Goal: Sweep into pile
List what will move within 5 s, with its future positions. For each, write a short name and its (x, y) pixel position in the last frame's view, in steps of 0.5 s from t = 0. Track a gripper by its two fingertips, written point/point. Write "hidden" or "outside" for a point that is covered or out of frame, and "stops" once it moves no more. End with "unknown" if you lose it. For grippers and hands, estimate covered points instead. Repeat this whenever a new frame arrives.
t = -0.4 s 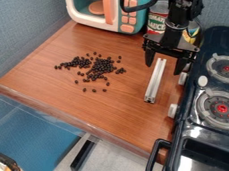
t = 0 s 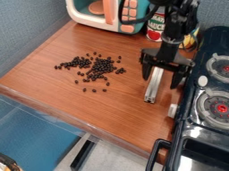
silver aluminum bar: (156, 81) (150, 78) (144, 75) (139, 72) (136, 70) (128, 67) (121, 63) (99, 58) (83, 54) (78, 49) (95, 48)
black beans: (94, 69) (94, 69) (94, 69) (94, 69) (94, 69) (93, 69) (93, 68) (81, 66) (71, 65) (65, 64) (65, 64)
black robot gripper: (145, 80)/(172, 89) (140, 80)/(162, 87) (134, 80)/(152, 86) (129, 80)/(142, 84) (125, 78)/(138, 82) (119, 74)/(130, 78) (112, 71)/(123, 75) (90, 65)/(102, 69) (73, 61)/(85, 64) (70, 57)/(81, 60) (86, 57)/(98, 60)

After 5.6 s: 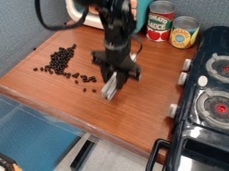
silver aluminum bar: (120, 76) (112, 89) (101, 87) (86, 77) (74, 67) (63, 58) (60, 54) (74, 47) (89, 52) (96, 58) (103, 63)
black beans: (65, 64) (65, 64) (64, 63) (61, 62) (57, 60) (53, 59) stops
black robot gripper: (107, 84)/(119, 89) (98, 95)/(110, 102) (87, 94)/(99, 100) (73, 83)/(84, 89) (61, 73)/(72, 78) (51, 64)/(62, 69) (49, 60)/(60, 65) (62, 53)/(74, 57) (77, 59)/(89, 63) (84, 65)/(96, 69) (92, 71)/(104, 74)

